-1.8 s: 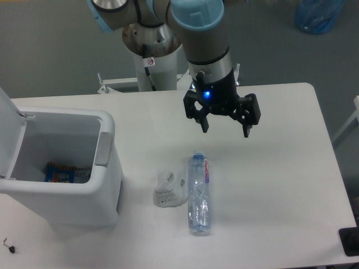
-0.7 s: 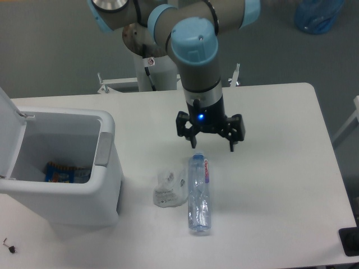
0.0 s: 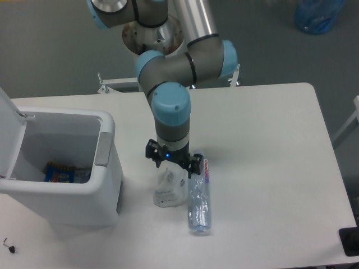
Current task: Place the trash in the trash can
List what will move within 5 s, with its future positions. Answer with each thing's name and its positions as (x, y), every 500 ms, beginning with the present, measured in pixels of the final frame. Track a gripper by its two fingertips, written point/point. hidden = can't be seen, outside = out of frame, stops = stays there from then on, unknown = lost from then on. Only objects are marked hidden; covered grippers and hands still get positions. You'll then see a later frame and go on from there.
crumpled white plastic wrapper: (171, 189) (170, 190) (170, 193) (169, 200) (169, 207) (144, 191) (89, 153) (48, 144) (69, 165) (80, 177) (80, 177)
gripper: (190, 175)/(161, 165) (184, 181)/(158, 171) (172, 179)/(171, 179) (175, 184)/(175, 184) (186, 200)/(186, 200) (170, 178)/(170, 178) (102, 124)/(102, 124) (49, 121)/(49, 121) (76, 128)/(30, 111) (177, 140)/(136, 137) (234, 189)/(199, 190)

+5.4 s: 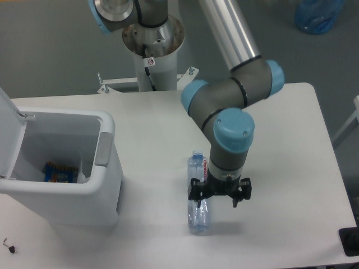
clear plastic water bottle: (199, 194) (199, 194) (199, 194) (199, 194) (199, 194) (200, 194) (204, 192) (192, 182) (166, 164) (140, 146) (79, 149)
gripper: (234, 204)/(201, 204) (219, 217)/(187, 216) (215, 222)/(184, 220) (212, 222)/(187, 221) (210, 223)/(190, 222) (210, 223)/(191, 222) (211, 222)/(192, 221) (229, 225)/(206, 226) (220, 220)/(190, 219) (154, 168)/(119, 163) (64, 161)/(30, 152)

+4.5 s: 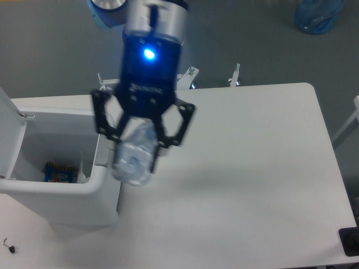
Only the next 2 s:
clear plastic water bottle: (140, 146) (79, 149) (37, 155) (55, 167) (70, 175)
gripper: (154, 168)/(119, 163) (64, 161)/(30, 152) (19, 178)/outside (63, 179)/(13, 161) (193, 168)/(153, 164)

